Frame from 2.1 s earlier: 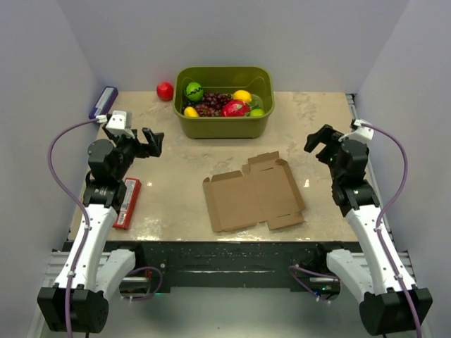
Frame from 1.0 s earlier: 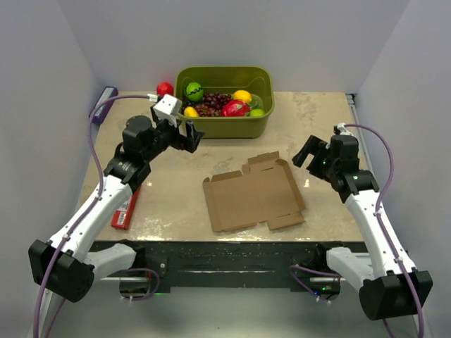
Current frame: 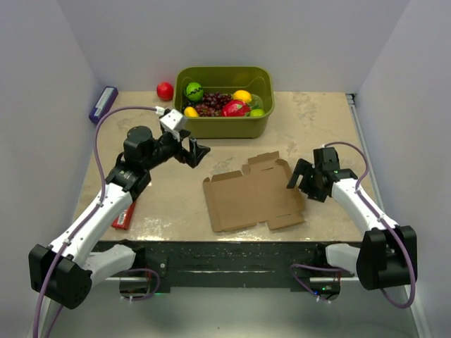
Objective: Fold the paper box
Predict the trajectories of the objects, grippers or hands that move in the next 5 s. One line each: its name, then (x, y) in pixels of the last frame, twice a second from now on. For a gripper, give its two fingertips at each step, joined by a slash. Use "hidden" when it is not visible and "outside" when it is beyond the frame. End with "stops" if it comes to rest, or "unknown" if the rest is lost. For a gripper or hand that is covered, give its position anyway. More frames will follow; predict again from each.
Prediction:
brown cardboard box: (254, 195) (254, 195) (251, 196) (231, 177) (215, 173) (219, 190) (221, 195) (222, 196) (222, 196) (220, 193) (222, 190)
robot's left gripper: (191, 133)/(209, 148) (200, 137)/(215, 155) (206, 141)/(219, 158) (207, 141)/(219, 158) (191, 121)/(210, 140) (198, 123)/(216, 144) (205, 129)/(219, 148) (211, 136)/(219, 147) (218, 144)/(218, 144) (207, 141)/(207, 141) (199, 145)/(199, 145)
robot's right gripper: (288, 186)/(308, 196) (284, 181)/(302, 186) (286, 175)/(290, 176) (266, 153)/(267, 153) (239, 138)/(239, 137) (237, 149)/(237, 149) (235, 153)/(235, 153) (236, 154)/(236, 154) (235, 156)/(235, 156) (236, 152)/(255, 142) (226, 151)/(243, 155)

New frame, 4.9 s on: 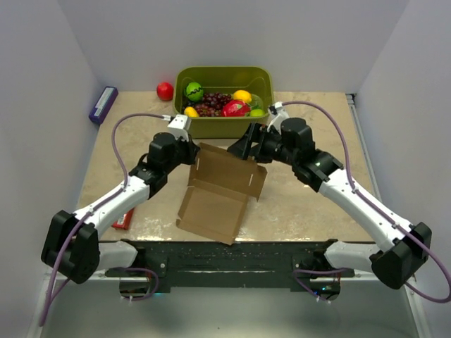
brown cardboard box: (220, 192) (233, 183) (242, 187) (247, 192) (249, 192) (251, 191) (238, 194) stops
robot's left gripper: (199, 146)/(199, 146) (202, 141)/(202, 141) (213, 152)/(213, 152) (214, 156)/(214, 156) (216, 157)/(216, 157) (217, 156)/(217, 156) (213, 146)/(218, 153) (195, 145)/(209, 155) (213, 167)/(219, 171) (208, 158)/(211, 160) (214, 160)/(217, 161)
robot's right gripper: (229, 149)/(245, 151) (220, 143)/(232, 155) (219, 133)/(238, 128) (233, 158)/(245, 141) (237, 153)/(244, 136) (235, 153)/(237, 146) (235, 155)/(235, 155) (241, 159)/(241, 159) stops

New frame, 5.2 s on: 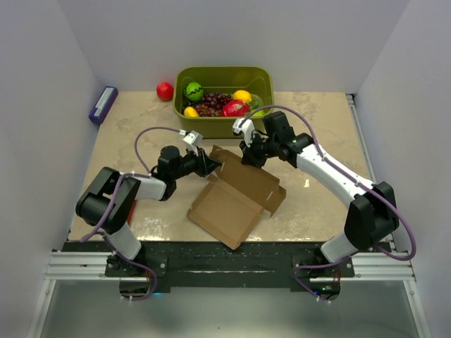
brown cardboard box: (236, 196) (238, 197) (238, 199) (239, 199) (240, 198) (240, 199) (240, 201) (240, 202) (240, 203) (241, 203) (240, 207)
robot's left gripper: (219, 161)/(221, 163) (210, 156)/(217, 160) (205, 178)/(212, 181) (213, 184)/(217, 185) (220, 190)/(225, 192) (212, 168)/(224, 176) (208, 148)/(221, 159) (216, 146)/(227, 158) (222, 150)/(228, 156) (227, 154)/(227, 154) (220, 164)/(220, 164)
robot's right gripper: (242, 162)/(242, 162) (243, 160)/(243, 160) (244, 161)/(244, 161) (245, 161)/(245, 160) (246, 161)/(246, 161) (245, 161)/(245, 161) (244, 162)/(244, 162) (244, 163)/(244, 163) (244, 163)/(244, 163) (245, 161)/(245, 161) (244, 159)/(255, 148)

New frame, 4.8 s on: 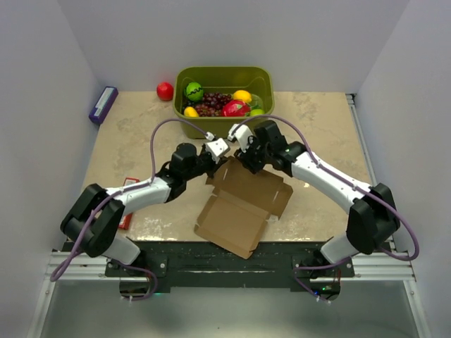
brown cardboard box: (242, 206) (236, 204) (230, 195) (231, 199) (231, 201) (236, 197) (241, 194) (247, 196) (250, 196) stops
robot's left gripper: (227, 159)/(227, 159) (213, 158)/(213, 158) (206, 152)/(206, 152) (205, 159)/(205, 159) (204, 161)/(204, 161) (203, 164)/(203, 164) (201, 159)/(215, 170) (209, 171)/(220, 176) (212, 177)/(222, 176) (215, 177)/(223, 176) (220, 173)/(225, 172)
robot's right gripper: (244, 165)/(249, 157) (244, 151)/(256, 145) (235, 156)/(244, 162) (233, 156)/(239, 168) (234, 157)/(238, 169) (236, 157)/(237, 159) (236, 157)/(236, 157) (241, 161)/(241, 161) (244, 162)/(244, 163) stops

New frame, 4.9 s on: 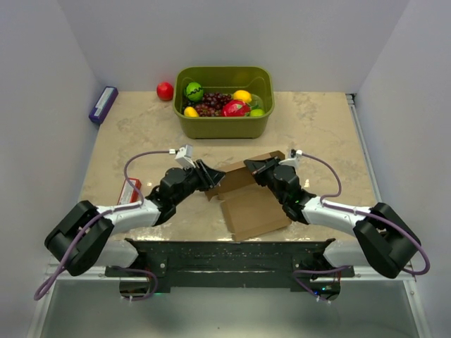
robot's left gripper: (220, 173)/(225, 172) (216, 174)/(226, 176) (214, 188)/(218, 190) (212, 193)/(213, 194) (221, 193)/(222, 194) (226, 190)/(227, 190) (217, 188)/(228, 194) (206, 169)/(219, 177) (187, 167)/(201, 168) (201, 180)/(214, 183) (208, 188)/(221, 193)

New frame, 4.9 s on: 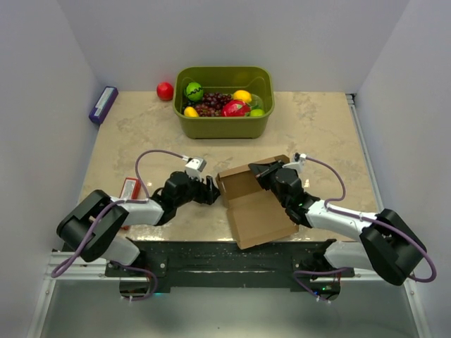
brown cardboard box: (257, 201) (258, 201) (258, 200) (253, 196) (250, 195) (251, 196) (251, 198) (249, 198) (241, 201) (234, 204) (232, 204)
robot's left gripper: (209, 186)/(221, 191) (209, 189)/(222, 195) (215, 192)/(225, 198) (212, 186)/(220, 191) (212, 185)/(219, 190) (216, 186)/(223, 190) (220, 184)/(223, 185) (219, 182)/(221, 183) (208, 178)/(210, 179) stops
robot's right gripper: (250, 165)/(250, 165) (250, 165)/(250, 166) (252, 169)/(252, 169) (240, 165)/(240, 166) (240, 167)/(240, 167) (243, 167)/(243, 167) (246, 167)/(246, 167) (247, 166)/(251, 170) (255, 161)/(272, 164) (263, 181)/(282, 181) (267, 182)/(269, 182)

